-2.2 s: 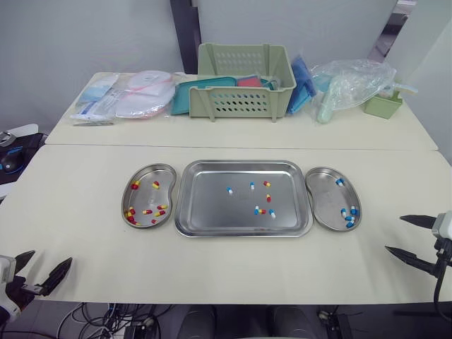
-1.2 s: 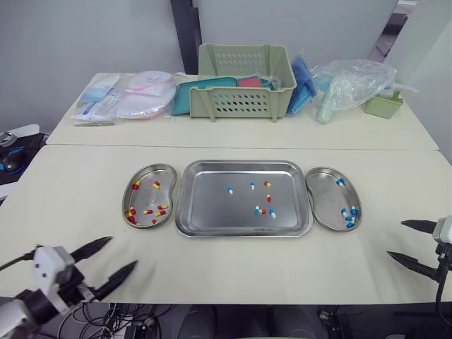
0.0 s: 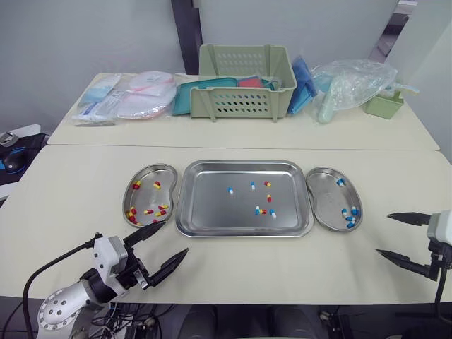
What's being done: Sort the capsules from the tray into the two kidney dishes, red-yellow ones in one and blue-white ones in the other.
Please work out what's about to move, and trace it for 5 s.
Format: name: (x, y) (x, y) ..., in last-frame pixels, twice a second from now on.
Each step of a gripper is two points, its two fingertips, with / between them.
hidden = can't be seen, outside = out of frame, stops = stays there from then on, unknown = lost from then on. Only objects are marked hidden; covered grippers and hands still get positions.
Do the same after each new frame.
blue-white capsule: (230, 191) (230, 191) (230, 191) (230, 191) (227, 190) (226, 191) hidden (250, 190) (292, 199) (326, 206) (326, 206)
left gripper: (166, 221)/(188, 248) (168, 220)/(190, 248) (169, 220)/(192, 248) (172, 218)/(195, 246) (174, 219)/(198, 245) (176, 221)/(200, 247) (178, 220)/(201, 246) (181, 218)/(203, 246) (188, 218)/(208, 249) (182, 220)/(202, 252) (127, 235)/(153, 256)
right gripper: (387, 215)/(375, 249) (328, 203)/(319, 239) (297, 199)/(289, 220) (248, 183)/(239, 201) (230, 186)/(225, 195) (227, 187)/(223, 195) (228, 186)/(228, 191) (251, 184)/(249, 191) (301, 186)/(294, 195) (344, 191)/(332, 203) (357, 205)/(344, 225)

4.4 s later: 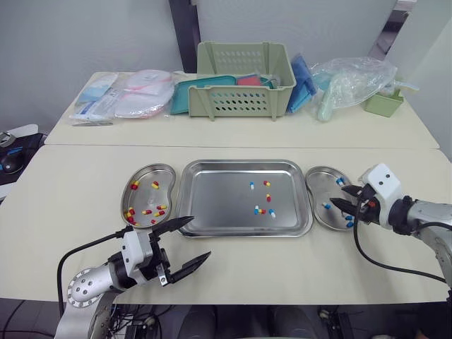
left gripper: (194, 218)/(211, 251) (138, 232)/(163, 255) (82, 246)/(115, 259) (27, 261)/(66, 263) (68, 250)/(102, 260) (110, 239)/(137, 258) (151, 229)/(173, 256) (163, 226)/(183, 255) (176, 225)/(194, 257) (185, 225)/(202, 258) (191, 224)/(207, 258)
right gripper: (341, 188)/(330, 199) (354, 202)/(342, 220) (367, 217)/(353, 242) (380, 232)/(365, 263) (375, 235)/(361, 267) (371, 238)/(358, 271) (367, 242)/(354, 275) (369, 241)/(356, 274) (364, 234)/(353, 270) (343, 216)/(333, 253) (302, 198)/(295, 228)

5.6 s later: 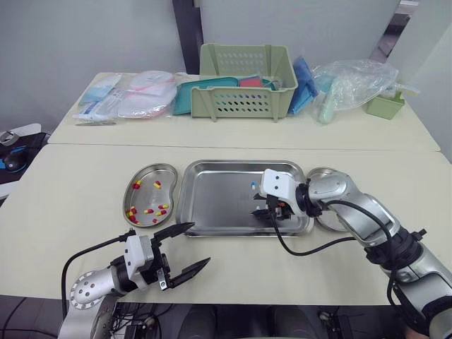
blue-white capsule: (257, 210) (257, 210) (257, 209) (254, 208) (302, 208) (346, 214) stops
left gripper: (195, 223)/(210, 258) (195, 223)/(210, 258) (195, 224)/(210, 258) (195, 225)/(211, 258) (204, 230)/(216, 268) (210, 232)/(218, 273) (209, 228)/(219, 269) (178, 228)/(194, 259) (97, 233)/(126, 244) (50, 239)/(87, 239) (60, 243)/(96, 248)
right gripper: (253, 197)/(250, 213) (256, 202)/(252, 218) (256, 204)/(254, 213) (252, 203)/(250, 212) (300, 202)/(297, 212) (347, 210)/(341, 218) (354, 198)/(339, 217) (362, 198)/(343, 223) (379, 212)/(359, 238) (389, 221)/(369, 246) (389, 220)/(369, 246)

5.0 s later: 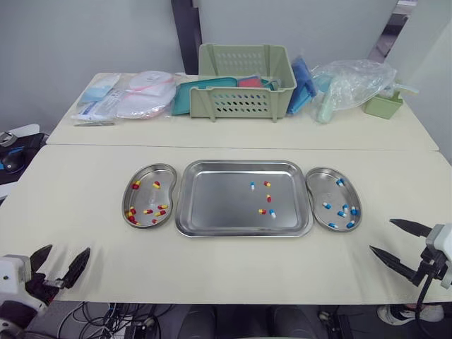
blue-white capsule: (253, 186) (253, 186) (253, 186) (253, 186) (252, 186) (250, 186) (266, 191) (288, 199) (311, 207) (330, 214) (328, 215)
left gripper: (52, 244)/(90, 247) (162, 226)/(184, 252) (181, 222)/(202, 249) (184, 220)/(206, 246) (187, 218)/(209, 244) (190, 218)/(211, 244) (198, 218)/(217, 248) (207, 218)/(225, 253) (217, 217)/(232, 258) (215, 214)/(230, 256) (141, 195)/(166, 219)
right gripper: (389, 220)/(369, 246) (385, 226)/(366, 252) (367, 212)/(353, 246) (302, 193)/(290, 215) (255, 181)/(247, 192) (251, 182)/(247, 189) (270, 184)/(264, 192) (298, 187)/(287, 197) (326, 189)/(309, 201) (353, 191)/(332, 207) (371, 193)/(354, 216)

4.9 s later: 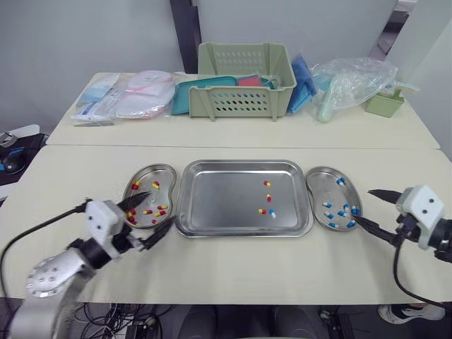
left gripper: (150, 193)/(174, 218) (84, 211)/(114, 230) (17, 229)/(54, 242) (44, 229)/(77, 246) (71, 229)/(101, 249) (115, 220)/(140, 247) (213, 215)/(225, 240) (240, 198)/(245, 217) (261, 203)/(263, 220) (268, 205)/(269, 221) (263, 205)/(264, 212)
right gripper: (368, 191)/(350, 215) (392, 200)/(377, 227) (415, 208)/(405, 239) (384, 212)/(373, 244) (354, 216)/(341, 249) (328, 222)/(314, 255) (323, 234)/(309, 268) (321, 234)/(307, 268) (321, 236)/(306, 269) (320, 236)/(304, 268) (321, 232)/(305, 265)

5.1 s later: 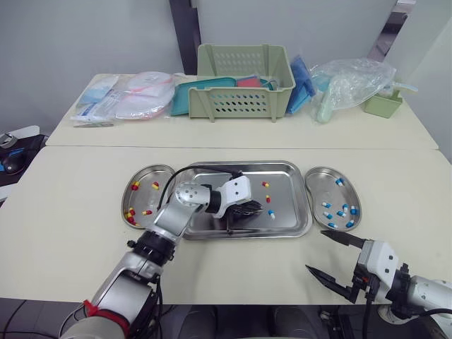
left gripper: (262, 206)/(263, 210) (195, 196)/(196, 199) (135, 185)/(143, 188) (105, 179)/(137, 185) (60, 206)/(97, 213) (28, 253)/(64, 263) (32, 260)/(68, 270) (110, 257)/(129, 286) (165, 247)/(177, 287) (177, 241)/(189, 281) (179, 238)/(191, 277)
right gripper: (321, 232)/(305, 265) (294, 221)/(286, 259) (273, 213)/(270, 255) (278, 210)/(275, 250) (324, 198)/(317, 235) (397, 199)/(386, 229) (399, 200)/(389, 231) (401, 202)/(391, 233) (405, 209)/(396, 240) (384, 207)/(376, 241) (344, 200)/(337, 236)

